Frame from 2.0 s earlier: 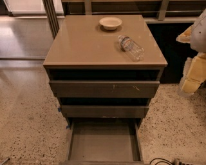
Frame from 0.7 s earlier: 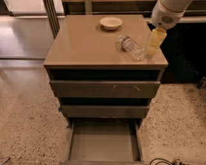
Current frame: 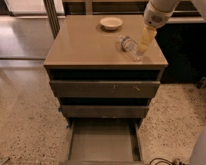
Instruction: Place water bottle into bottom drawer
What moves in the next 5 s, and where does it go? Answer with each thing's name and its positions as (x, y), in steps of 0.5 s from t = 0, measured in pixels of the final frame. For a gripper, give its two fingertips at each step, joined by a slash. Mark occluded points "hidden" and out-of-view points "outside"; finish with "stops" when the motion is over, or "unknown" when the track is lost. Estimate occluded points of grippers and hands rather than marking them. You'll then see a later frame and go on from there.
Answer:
robot gripper with yellow fingers: (139, 54)/(142, 35) (126, 49)/(132, 33) (126, 47)/(129, 32) (119, 52)/(125, 36) (113, 58)/(121, 39) (113, 60)/(121, 41) (116, 55)/(124, 39) (122, 55)/(129, 40) (125, 53)/(130, 42) (127, 50)/(130, 43) (127, 49)/(130, 43)

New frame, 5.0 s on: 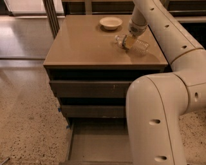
clear plastic water bottle: (133, 44) (133, 45) (134, 44) (135, 45) (135, 52) (135, 58) (134, 62) (135, 84) (134, 96) (133, 103) (131, 111)
robot gripper with yellow fingers: (127, 49)/(130, 43) (127, 50)/(130, 44) (128, 49)/(131, 43) (130, 50)/(132, 43) (131, 57)/(132, 49) (131, 63)/(133, 54) (130, 68)/(132, 59) (133, 90)/(132, 79) (133, 102)/(131, 92) (132, 109)/(130, 99) (131, 116)/(129, 107)

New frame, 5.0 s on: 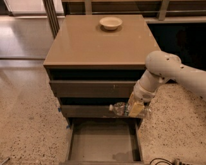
clear plastic water bottle: (131, 111) (129, 118) (127, 120) (124, 129) (121, 132) (119, 134) (117, 137) (115, 143) (113, 149) (111, 153) (111, 152)
robot gripper with yellow fingers: (131, 116)/(129, 107) (129, 123)/(127, 114) (127, 125)/(126, 116) (123, 134)/(123, 126) (119, 137)/(121, 130) (117, 139)/(119, 131) (115, 141)/(117, 134) (112, 147)/(114, 140) (110, 152)/(112, 146) (108, 156)/(110, 149) (108, 155)/(110, 149)

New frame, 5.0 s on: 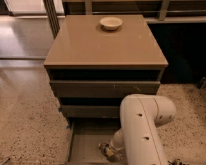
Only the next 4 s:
clear plastic water bottle: (111, 152) (111, 150) (109, 149) (109, 150) (108, 156) stops
robot gripper with yellow fingers: (108, 155)/(110, 149) (108, 154)/(110, 148) (107, 152)/(109, 146) (106, 154)/(109, 148) (104, 158)/(108, 153) (104, 158)/(108, 153) (104, 158)/(108, 152) (103, 159)/(109, 151) (101, 161)/(109, 149)

